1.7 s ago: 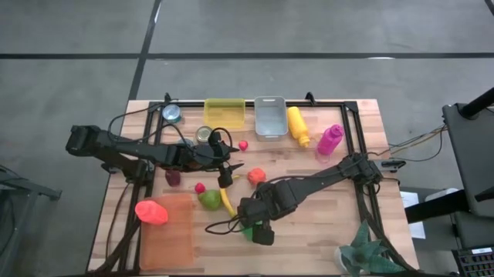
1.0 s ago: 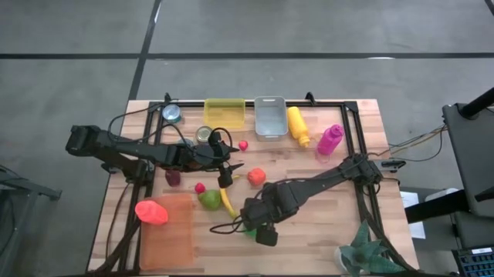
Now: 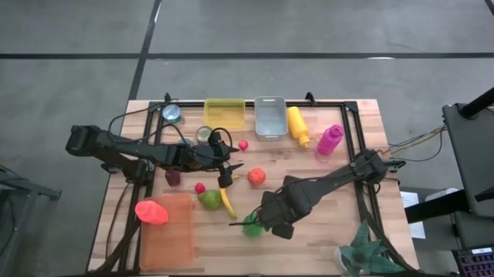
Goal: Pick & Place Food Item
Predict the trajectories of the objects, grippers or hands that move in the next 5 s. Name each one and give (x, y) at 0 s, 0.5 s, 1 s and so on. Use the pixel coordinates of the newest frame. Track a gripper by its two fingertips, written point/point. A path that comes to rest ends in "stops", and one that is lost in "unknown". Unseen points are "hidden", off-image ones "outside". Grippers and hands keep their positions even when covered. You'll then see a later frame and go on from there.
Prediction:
robot's left gripper: (240, 151)/(243, 165) (239, 151)/(243, 165) (239, 151)/(243, 165) (239, 151)/(243, 165) (239, 151)/(243, 165) (239, 151)/(243, 165) (239, 151)/(243, 165) (237, 153)/(241, 166) (238, 170)/(239, 184) (238, 179)/(238, 194) (245, 187)/(241, 203)
robot's right gripper: (282, 216)/(286, 199) (303, 189)/(310, 174) (327, 173)/(337, 161) (331, 170)/(343, 162) (325, 169)/(337, 161) (325, 170)/(336, 161) stops

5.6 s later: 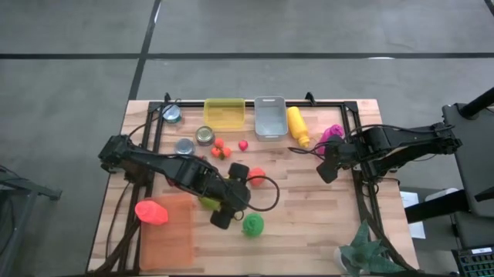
robot's left gripper: (249, 192)/(244, 208) (246, 197)/(241, 212) (246, 209)/(239, 225) (248, 221)/(239, 237) (246, 232)/(237, 248) (253, 227)/(246, 245) (256, 216)/(253, 233) (258, 213)/(255, 229) (259, 210)/(256, 231) (259, 226)/(246, 246) (263, 221)/(249, 240)

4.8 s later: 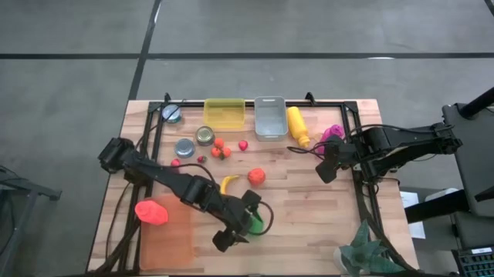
green squeeze bottle: (253, 225) (253, 225) (253, 225) (253, 225) (253, 225) (253, 225) (252, 225) (245, 225) (238, 225) (230, 226) (215, 229)
robot's left gripper: (262, 222)/(249, 242) (265, 219)/(251, 237) (263, 218)/(250, 235) (263, 217)/(250, 235) (263, 217)/(250, 235) (264, 216)/(252, 234) (263, 217)/(253, 232) (261, 221)/(253, 231) (257, 214)/(252, 226) (232, 214)/(228, 229) (210, 218)/(209, 232)

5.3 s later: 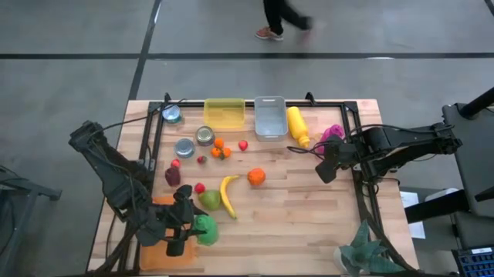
green squeeze bottle: (205, 230) (207, 233) (208, 226) (209, 218) (210, 209) (213, 217) (215, 224) (212, 232) (203, 235) (183, 237) (177, 219)
robot's left gripper: (208, 217)/(207, 232) (210, 223)/(206, 238) (216, 226)/(210, 240) (223, 218)/(213, 230) (217, 198)/(212, 211) (233, 185)/(237, 196) (227, 200)/(232, 210) (208, 213)/(213, 223) (199, 216)/(205, 225) (181, 218)/(188, 228) (177, 200)/(184, 210)

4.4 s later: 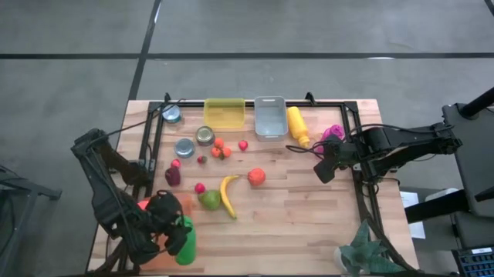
green squeeze bottle: (184, 240) (178, 223) (174, 209) stops
robot's left gripper: (185, 219)/(191, 228) (178, 204)/(184, 215) (175, 194)/(183, 203) (175, 191)/(184, 199) (175, 189)/(184, 196) (174, 188)/(184, 195) (174, 189)/(183, 196) (172, 190)/(185, 200) (172, 191)/(184, 204) (190, 184)/(201, 198) (228, 167)/(234, 184)

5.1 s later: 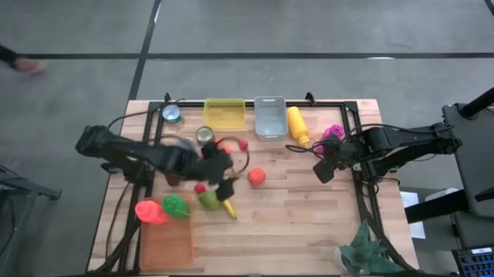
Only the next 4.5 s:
robot's left gripper: (233, 161)/(239, 177) (247, 153)/(252, 167) (245, 152)/(250, 167) (247, 151)/(252, 166) (257, 131)/(263, 148) (254, 134)/(259, 151) stops
robot's right gripper: (316, 170)/(327, 162) (316, 170)/(327, 162) (315, 170)/(326, 162) (315, 171)/(326, 162) (301, 165)/(310, 156) (291, 162)/(297, 152) (303, 150)/(314, 139) (329, 128)/(345, 123) stops

